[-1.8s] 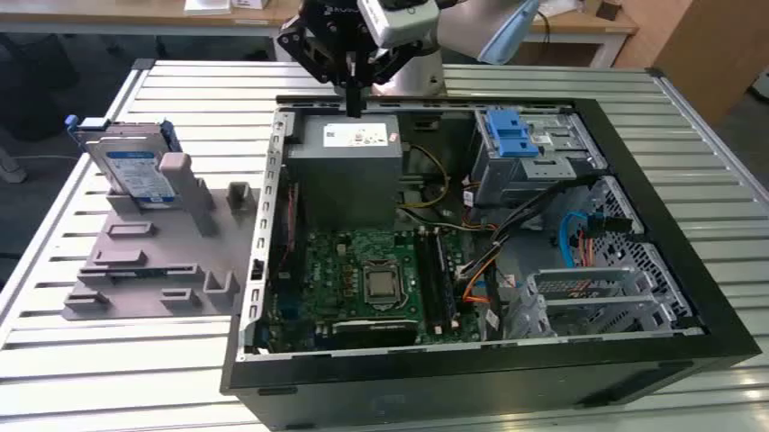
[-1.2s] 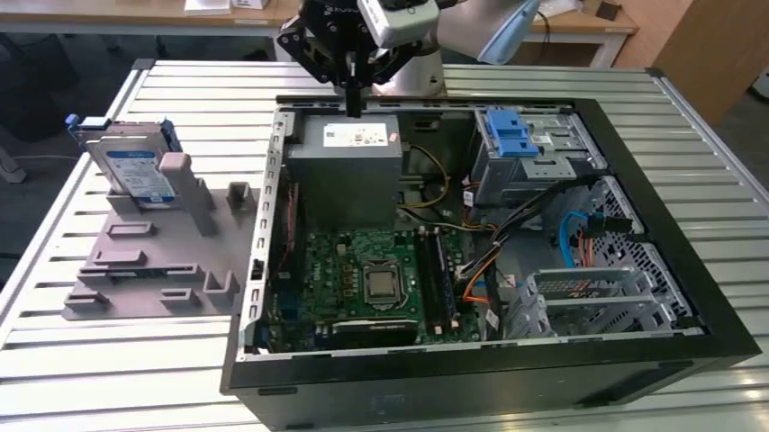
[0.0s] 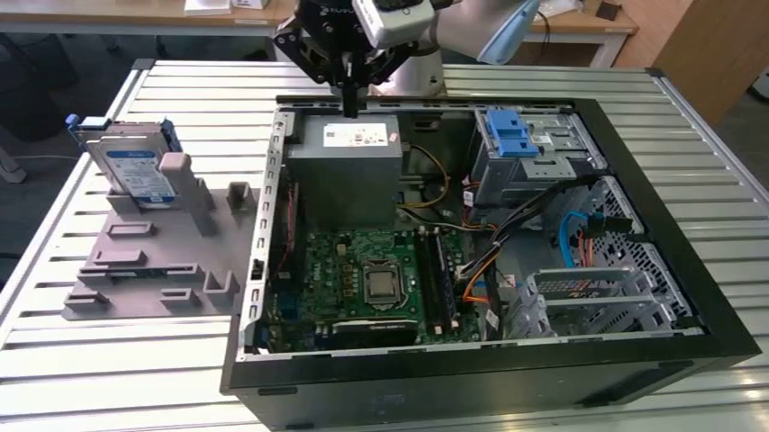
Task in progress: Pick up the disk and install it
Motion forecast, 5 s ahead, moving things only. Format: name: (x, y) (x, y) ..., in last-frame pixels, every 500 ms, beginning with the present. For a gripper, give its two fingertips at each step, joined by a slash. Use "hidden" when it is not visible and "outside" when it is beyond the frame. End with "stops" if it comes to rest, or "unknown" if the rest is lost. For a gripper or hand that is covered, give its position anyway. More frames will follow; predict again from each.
gripper: (354, 116)/(354, 116) (352, 117)/(352, 117) (350, 117)/(350, 117) (348, 118)/(348, 118) (346, 118)/(345, 118) (343, 119)/(343, 119) (341, 119)/(340, 119) (337, 120)/(337, 120) (331, 121)/(331, 121) (323, 121)/(323, 121) (316, 122)/(315, 122)

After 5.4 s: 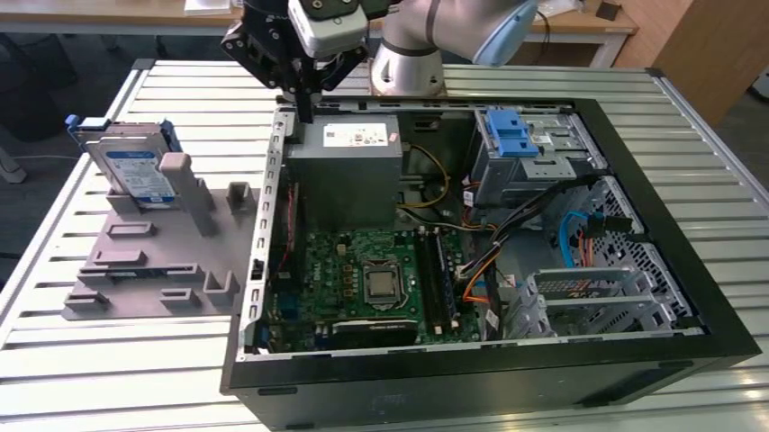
gripper: (312, 122)/(311, 122) (307, 122)/(307, 122) (303, 122)/(302, 122) (299, 123)/(299, 123) (296, 123)/(296, 123) (293, 124)/(293, 124) (291, 124)/(290, 124) (288, 125)/(288, 125) (286, 125)/(285, 125) stops

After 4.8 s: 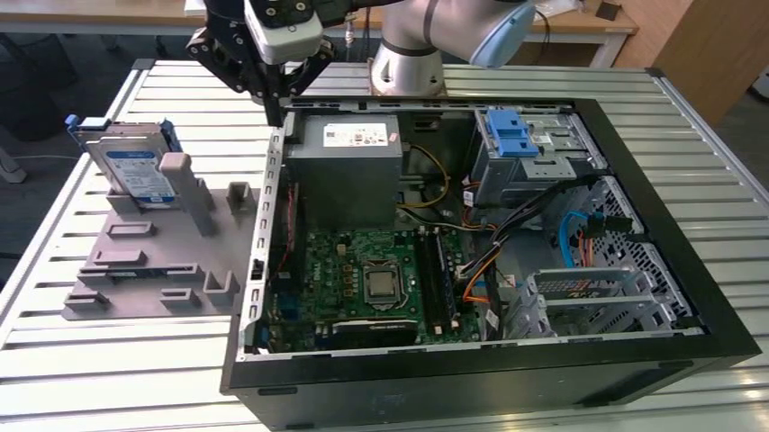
gripper: (282, 126)/(281, 126) (280, 126)/(280, 126) (277, 127)/(277, 127) (268, 126)/(268, 126) (261, 127)/(261, 126) (256, 127)/(255, 127) (252, 127)/(252, 127) (249, 127)/(248, 127) (246, 127)/(245, 127) (243, 128)/(242, 128) (239, 128)/(238, 128)

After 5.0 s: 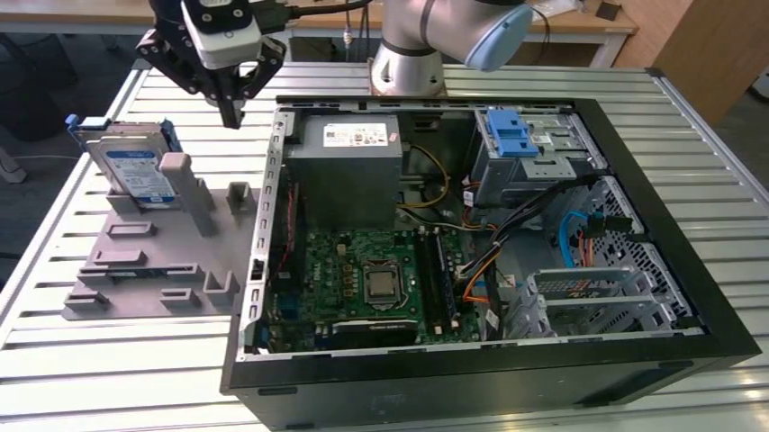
gripper: (239, 128)/(238, 128) (234, 129)/(233, 129) (230, 129)/(229, 129) (226, 130)/(226, 129) (222, 130)/(222, 130) (219, 130)/(219, 130) (216, 131)/(215, 131) (213, 131)/(212, 131) (208, 132)/(207, 132) (200, 132)/(199, 132) (190, 130)/(189, 130)

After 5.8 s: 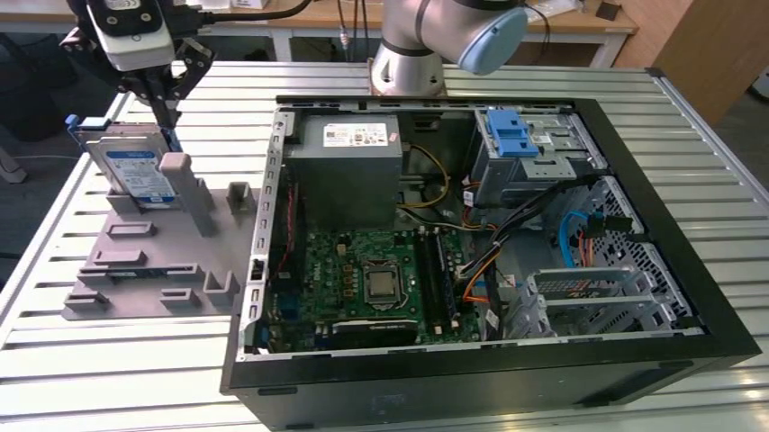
gripper: (176, 128)/(175, 128) (170, 128)/(169, 128) (165, 128)/(164, 128) (160, 129)/(159, 129) (152, 128)/(152, 128) (141, 124)/(141, 124) (131, 121)/(131, 121) (129, 121)/(128, 121) (119, 120)/(119, 120) (111, 117)/(111, 117) (102, 116)/(101, 116)

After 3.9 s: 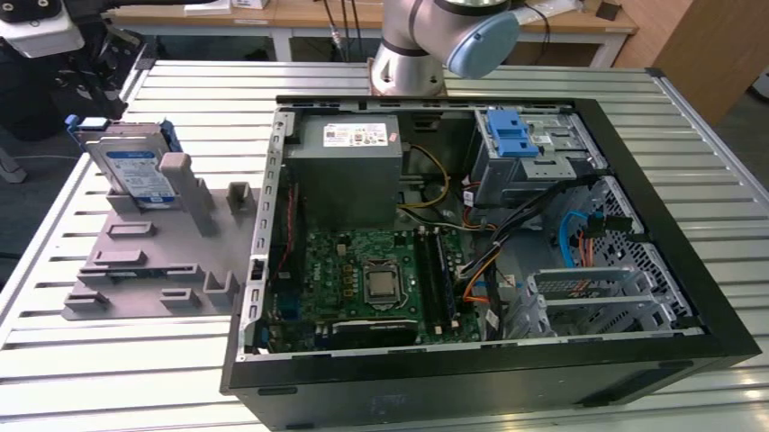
gripper: (121, 120)/(120, 120) (113, 118)/(112, 118) (104, 116)/(103, 116) (93, 116)/(93, 116) (87, 116)/(87, 116) stops

